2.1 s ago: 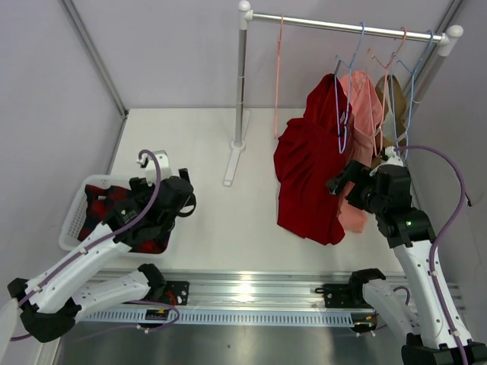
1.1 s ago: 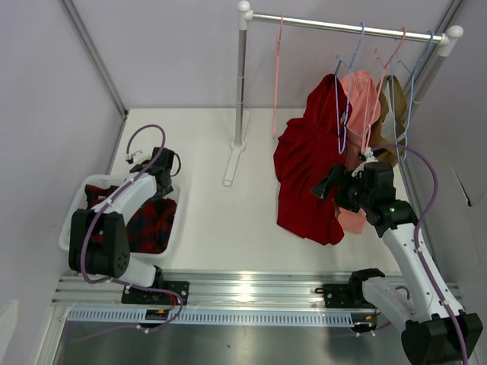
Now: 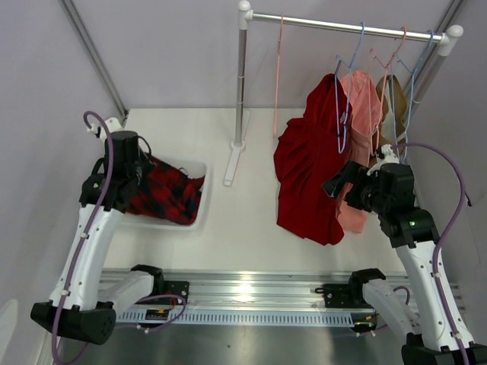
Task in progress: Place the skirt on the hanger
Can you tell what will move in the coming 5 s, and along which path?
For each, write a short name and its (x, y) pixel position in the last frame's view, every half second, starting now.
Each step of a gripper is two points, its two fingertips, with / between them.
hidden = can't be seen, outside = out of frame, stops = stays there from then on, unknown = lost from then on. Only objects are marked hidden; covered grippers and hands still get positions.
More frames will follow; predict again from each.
red and navy plaid skirt: (164, 191) (168, 169) (195, 168) (240, 175) (265, 184) (263, 186) (263, 188) (267, 191) (270, 201) (271, 212) (264, 218)
white plastic basket: (154, 192) (162, 183) stops
robot's left gripper: (143, 160)/(143, 160) (129, 116)/(129, 116) (132, 70)/(132, 70) (203, 84)/(203, 84) (246, 112)/(246, 112) (257, 122)/(257, 122) (263, 125)/(263, 125) (265, 129)/(265, 129) (264, 148)/(264, 148) (225, 175)/(225, 175) (217, 189)/(217, 189)
robot's right gripper: (324, 184)/(346, 193) (326, 182)/(348, 190) (319, 178)/(340, 183) (312, 170)/(327, 176) (315, 176)/(327, 183) (308, 204)/(323, 213) (314, 207)/(332, 214) (307, 209)/(325, 216) (302, 222)/(307, 223) (312, 198)/(312, 198) (297, 209)/(297, 209)

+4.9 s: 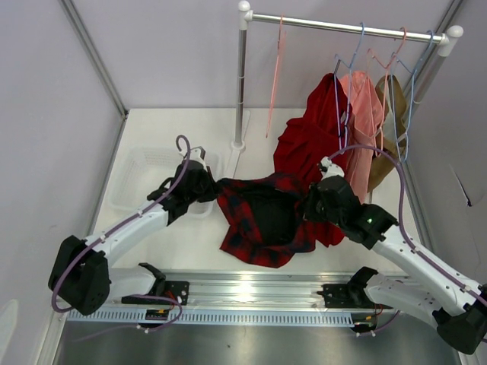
red and navy plaid skirt: (266, 218) (256, 216) (270, 222) (269, 227) stops
white plastic basket: (164, 182) (147, 176) stops
pink wire hanger: (277, 76) (277, 76) (277, 76) (277, 76) (277, 76) (277, 76) (277, 76) (277, 76) (280, 74) (282, 74) (290, 70)
robot's left gripper: (220, 189)/(220, 189) (200, 186)/(200, 186) (224, 206)/(224, 206) (209, 231)/(220, 231) (211, 215)/(228, 217) (209, 205)/(227, 208) (204, 188)/(224, 190) stops
robot's right gripper: (298, 208)/(298, 208) (288, 208)/(288, 208) (289, 218)/(290, 218) (288, 231)/(295, 230) (285, 219)/(303, 217) (280, 196)/(301, 194) (272, 90)/(299, 92) (266, 73)/(289, 74) (279, 80)/(289, 80) (285, 78)/(287, 78) (286, 74)/(286, 74)

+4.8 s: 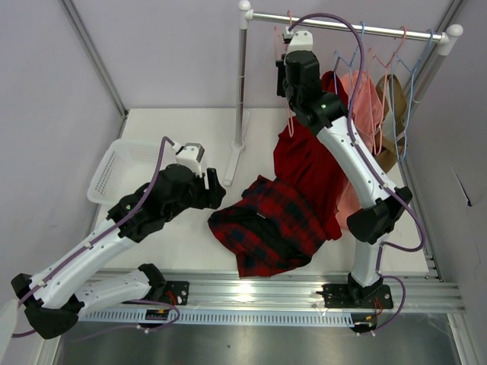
pink wire hanger: (286, 73) (299, 65) (301, 132) (293, 189) (295, 214) (297, 223) (292, 229) (285, 232) stops
robot's left gripper: (205, 188)/(224, 191) (205, 187)/(224, 189) (210, 193)/(225, 195) (214, 206)/(226, 207) (218, 205)/(228, 207) (221, 206)/(228, 208) (223, 207)/(227, 208) (225, 208)/(225, 208) (218, 205)/(229, 208) (219, 204)/(224, 205) (218, 205)/(224, 207)
robot's right gripper: (286, 76)/(286, 76) (297, 68)/(297, 68) (300, 123)/(300, 123) (298, 199)/(298, 199) (299, 220)/(299, 220) (302, 227)/(302, 227) (298, 237)/(298, 237) (290, 237)/(290, 237) stops

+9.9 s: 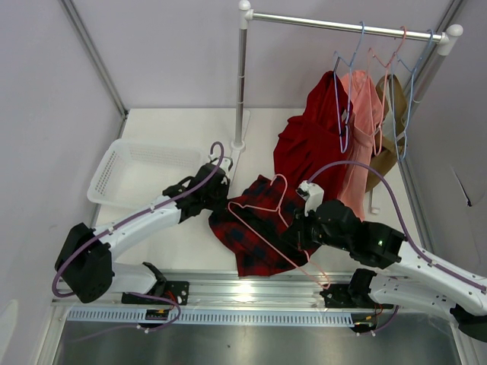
pink wire hanger: (277, 230) (276, 230) (275, 230) (272, 229) (270, 231) (275, 236) (280, 238) (286, 237) (290, 233) (292, 230) (293, 229)
robot's left gripper: (226, 202)/(226, 202) (226, 202)/(226, 202) (225, 205)/(225, 205) (225, 206)/(225, 206) (220, 206)/(221, 207) (214, 203)/(220, 204) (220, 200)/(223, 201) (220, 202)/(225, 203) (221, 203)/(226, 204) stops
robot's right gripper: (281, 235)/(281, 235) (281, 236)/(281, 236) (279, 235)/(279, 235) (274, 232)/(274, 232) (273, 236)/(273, 236) (281, 243)/(281, 243) (285, 243)/(285, 243) (290, 243)/(290, 243) (297, 235)/(297, 235) (299, 232)/(299, 232) (299, 232)/(299, 232)

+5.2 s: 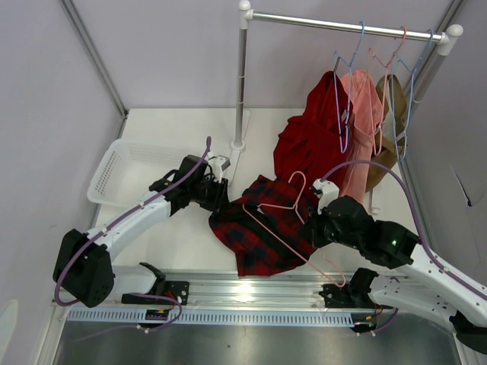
pink wire hanger: (293, 229) (294, 230) (293, 230) (290, 229) (287, 230) (284, 231) (281, 231) (279, 232) (275, 231) (272, 231) (271, 230)
robot's left gripper: (225, 205)/(230, 208) (223, 204)/(228, 206) (225, 205)/(229, 206) (228, 206)/(228, 206) (227, 207)/(227, 207) (226, 207)/(226, 207) (224, 207)/(224, 207) (220, 206)/(220, 206) stops
robot's right gripper: (299, 232)/(299, 232) (299, 233)/(299, 233) (298, 233)/(298, 233) (296, 233)/(296, 233) (289, 237)/(289, 237) (286, 234)/(286, 234) (283, 234)/(283, 234) (284, 237)/(284, 237) (281, 237)/(281, 237) (277, 235)/(277, 235) (275, 232)/(275, 232)

